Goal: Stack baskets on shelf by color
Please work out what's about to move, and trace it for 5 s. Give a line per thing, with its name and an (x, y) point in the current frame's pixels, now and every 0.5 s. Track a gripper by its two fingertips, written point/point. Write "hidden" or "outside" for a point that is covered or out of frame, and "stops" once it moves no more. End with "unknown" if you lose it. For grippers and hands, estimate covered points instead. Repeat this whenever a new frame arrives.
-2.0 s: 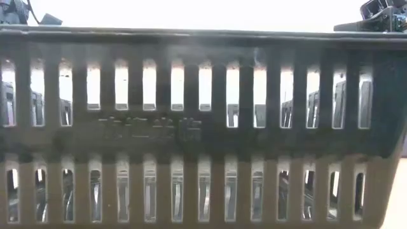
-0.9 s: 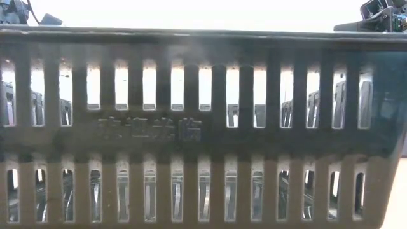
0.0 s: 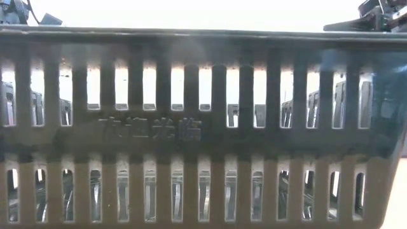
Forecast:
left gripper: (67, 51)/(58, 55) (73, 47)/(65, 51) (78, 46)/(70, 50) (83, 48)/(75, 52) (88, 50)/(80, 54) (90, 55)/(83, 61) stops
right gripper: (323, 27)/(324, 30) (312, 24)/(317, 29) (308, 31)/(312, 35) (306, 41)/(311, 45) (304, 51)/(310, 55) (308, 85)/(314, 90) (308, 84)/(319, 88) (309, 89)/(318, 90) (309, 89)/(318, 90) (307, 83)/(315, 85) (287, 60)/(296, 62)

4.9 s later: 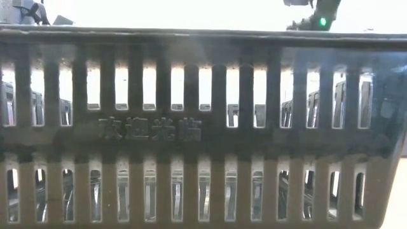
pale pink basket: hidden hidden hidden (249, 107) (249, 107) (248, 107) (248, 107) (245, 105) (245, 104) (244, 105) (235, 107)
left gripper: (89, 56)/(81, 61) (89, 56)/(81, 61) (99, 76)/(95, 78) stops
right gripper: (296, 61)/(305, 64) (251, 55)/(261, 57) (244, 80)/(258, 81) (240, 82)/(266, 82) (234, 81)/(266, 82) (242, 82)/(265, 82) (240, 78)/(263, 78) (234, 66)/(256, 67) (233, 70)/(257, 71) (232, 79)/(259, 79) (225, 88)/(247, 88)

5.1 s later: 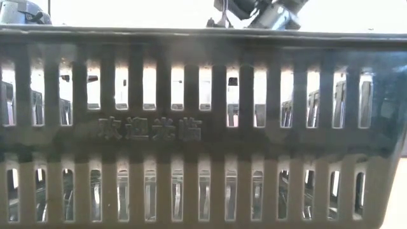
pale pink basket: (230, 107) (221, 107) (222, 107) (229, 107) (237, 107) (244, 107) (240, 108) (235, 109) (235, 109) hidden hidden
right gripper: (220, 88)/(239, 88) (206, 88)/(231, 88) (208, 88)/(234, 88) (217, 88)/(242, 88) (226, 88)/(252, 88) (232, 88)/(259, 88) (232, 75)/(257, 75) (235, 60)/(254, 62) (244, 61)/(260, 63) (247, 85)/(261, 87) (248, 85)/(262, 87)

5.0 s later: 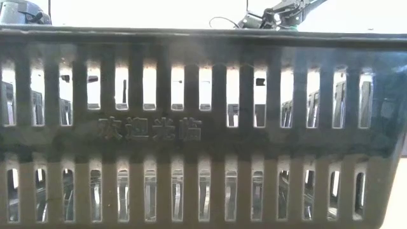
left gripper: (99, 78)/(95, 79) (99, 78)/(95, 79) (99, 78)/(95, 79) (99, 78)/(95, 79) (108, 88)/(103, 93) (109, 88)/(104, 93) (113, 84)/(107, 88) (120, 80)/(111, 83) (127, 76)/(114, 78) (107, 48)/(100, 52) (99, 24)/(94, 26)
right gripper: (248, 85)/(262, 87) (248, 85)/(262, 87) (247, 85)/(259, 87) (215, 48)/(223, 53) (184, 9)/(190, 14) (148, 22)/(153, 28) (138, 40)/(145, 45) (147, 51)/(156, 54) (156, 62)/(167, 64) (156, 61)/(167, 62) (159, 60)/(168, 61)

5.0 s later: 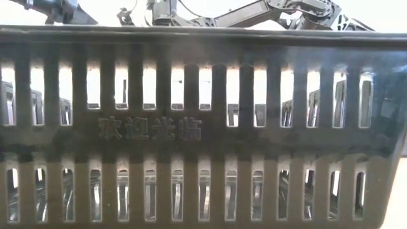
left gripper: (99, 24)/(94, 26) (99, 27)/(94, 30) (101, 46)/(95, 51) (106, 71)/(99, 77) (105, 89)/(97, 97) (104, 90)/(98, 98) (103, 84)/(98, 99) (103, 84)/(98, 99) (102, 63)/(96, 74) (121, 47)/(113, 54) (167, 38)/(160, 43)
right gripper: (159, 60)/(168, 61) (148, 54)/(156, 56) (120, 40)/(127, 44) (193, 20)/(196, 25) (242, 6)/(245, 10) (247, 2)/(249, 7) (246, 2)/(249, 7) (246, 2)/(249, 7) (242, 13)/(245, 18) (226, 17)/(229, 21) (193, 9)/(196, 12)

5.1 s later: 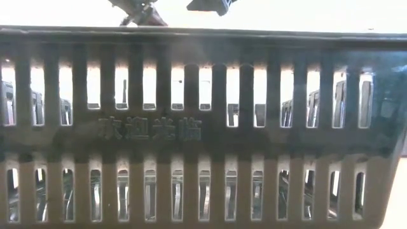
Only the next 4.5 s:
left gripper: (177, 36)/(169, 41) (194, 36)/(186, 41) (194, 36)/(186, 41) (177, 26)/(168, 32) (160, 16)/(151, 24) (162, 14)/(154, 22) (164, 11)/(156, 20) (164, 13)/(156, 21) (162, 17)/(154, 24) (160, 38)/(151, 45)
right gripper: (186, 7)/(189, 10) (200, 45)/(209, 48) (203, 46)/(212, 51) (230, 51)/(239, 55) (256, 56)/(266, 60) (256, 69)/(267, 72) (256, 83)/(268, 84) (259, 75)/(271, 77) (264, 61)/(274, 65) (253, 48)/(261, 53)

